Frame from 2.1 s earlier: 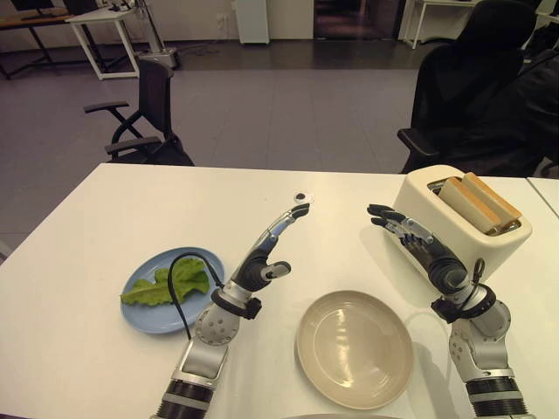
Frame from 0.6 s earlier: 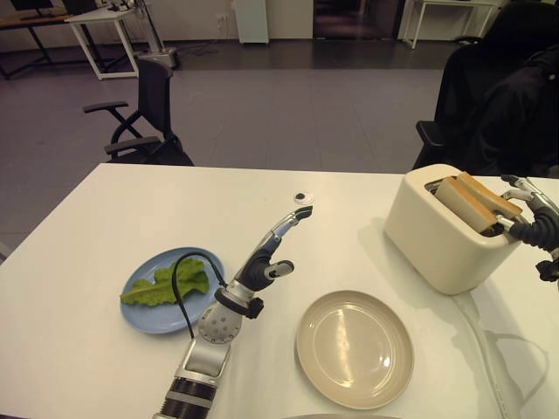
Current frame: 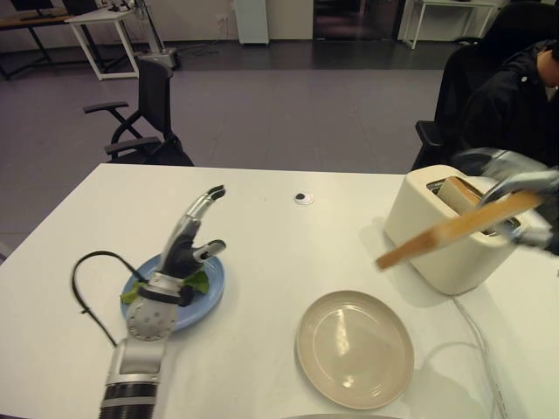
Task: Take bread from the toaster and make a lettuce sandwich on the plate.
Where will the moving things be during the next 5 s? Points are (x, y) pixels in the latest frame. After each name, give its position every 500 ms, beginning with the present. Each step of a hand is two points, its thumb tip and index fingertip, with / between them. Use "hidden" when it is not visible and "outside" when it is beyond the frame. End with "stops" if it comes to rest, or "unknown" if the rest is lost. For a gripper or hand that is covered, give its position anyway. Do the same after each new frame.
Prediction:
white bread slice: (459, 230) (389, 356) (364, 355) (359, 357) stops
green lettuce leaf: (170, 285) (170, 285) (167, 282) (171, 271) (237, 281) (366, 331) (378, 344) (375, 346) (366, 347) stops
beige plate: (355, 349) (357, 354) (362, 359) stops
left robot hand: (224, 244)/(224, 191) (201, 282)/(181, 244) (185, 293)/(170, 262) (174, 285)/(171, 263) (231, 283)/(231, 262) (354, 324)/(361, 304) (357, 352)/(368, 336) (349, 354)/(361, 337) (338, 364)/(351, 331) (322, 366)/(341, 288) (300, 321)/(316, 246)
right robot hand: (510, 234)/(482, 201) (407, 337)/(384, 333) (376, 322)/(342, 301) (382, 299)/(332, 269) (393, 284)/(341, 250) (405, 264)/(352, 229) (401, 266)/(347, 230) (400, 270)/(346, 235) (407, 266)/(355, 229) (447, 234)/(423, 189) (475, 217)/(482, 177)

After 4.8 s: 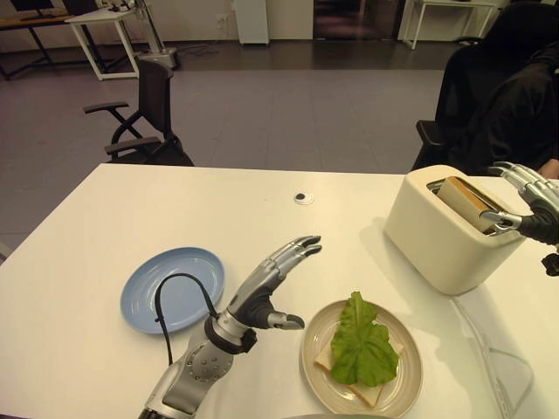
white bread slice: (359, 357) (359, 357) (359, 357) (359, 357) (359, 357) (359, 357) (360, 357) (363, 360) (362, 360) (359, 358) (346, 321)
white bread slice: (466, 215) (463, 215) (465, 214) (470, 208) (469, 204) (416, 294) (377, 351) (374, 354) (371, 353) (367, 351) (353, 315)
green lettuce leaf: (362, 347) (362, 347) (362, 347) (362, 347) (362, 347) (362, 347) (363, 349) (367, 350) (366, 350) (362, 349) (349, 313)
beige plate: (362, 359) (362, 359) (362, 359) (362, 359) (362, 359) (362, 359) (362, 359) (366, 360) (365, 360) (361, 359) (347, 321)
left robot hand: (304, 326)/(321, 248) (295, 314)/(310, 242) (295, 313)/(309, 244) (296, 315)/(310, 246) (293, 321)/(307, 246) (288, 360)/(320, 260) (326, 412)/(381, 344) (321, 403)/(371, 360) (300, 403)/(335, 379) (266, 410)/(283, 400) (283, 385)/(291, 380)
right robot hand: (481, 215)/(489, 170) (465, 221)/(471, 188) (466, 220)/(474, 196) (476, 212)/(488, 192) (490, 197)/(497, 176) (430, 271)/(415, 246) (375, 314)/(350, 295) (369, 282)/(332, 265) (404, 313)/(372, 298) (467, 386)/(450, 374) (433, 378)/(424, 368)

